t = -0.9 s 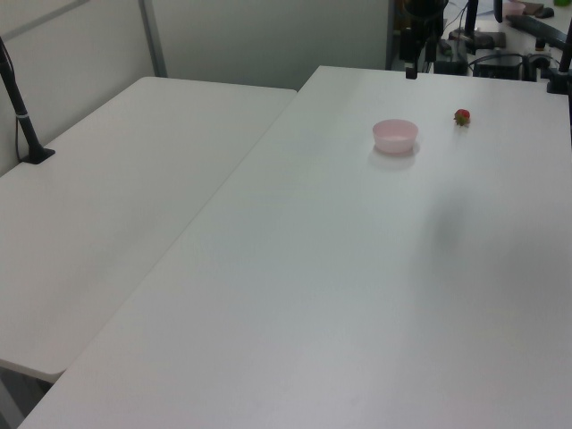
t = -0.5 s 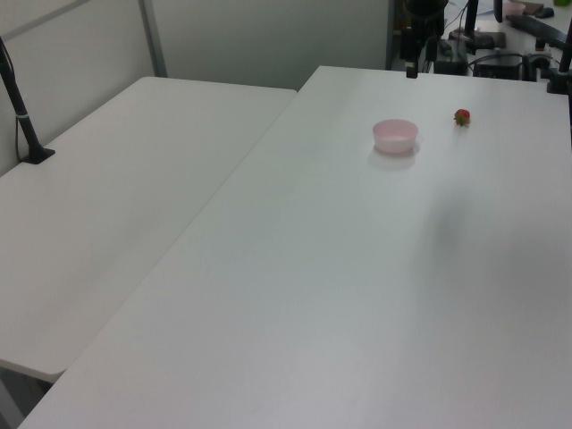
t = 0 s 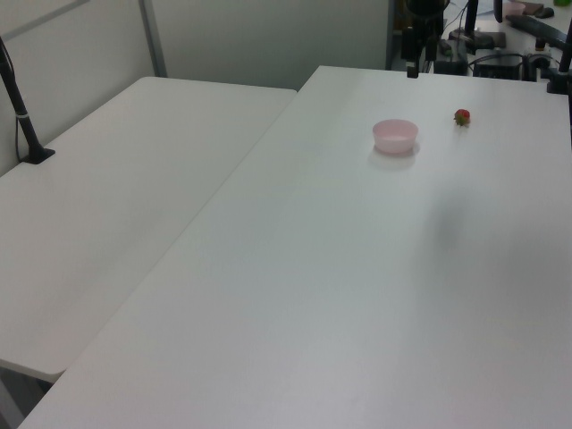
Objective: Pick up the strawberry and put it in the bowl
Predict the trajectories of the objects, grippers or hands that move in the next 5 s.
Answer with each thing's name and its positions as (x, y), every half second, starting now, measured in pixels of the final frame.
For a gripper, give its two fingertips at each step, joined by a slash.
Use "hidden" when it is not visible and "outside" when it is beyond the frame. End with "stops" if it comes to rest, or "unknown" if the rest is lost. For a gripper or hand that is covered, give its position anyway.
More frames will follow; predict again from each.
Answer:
red strawberry: (462, 117) (462, 117) (462, 117) (462, 117) (462, 117) (462, 117) (461, 117) (460, 116) (453, 109) (414, 102) (398, 136)
gripper: (430, 61)/(413, 77) (445, 48)/(435, 63) (467, 48)/(469, 62) (455, 80)/(468, 95) (454, 105)/(473, 118) (458, 109)/(474, 119) (455, 113)/(468, 122) (457, 116)/(466, 122) (452, 109)/(460, 116) (411, 101)/(413, 109) (395, 106)/(393, 122)

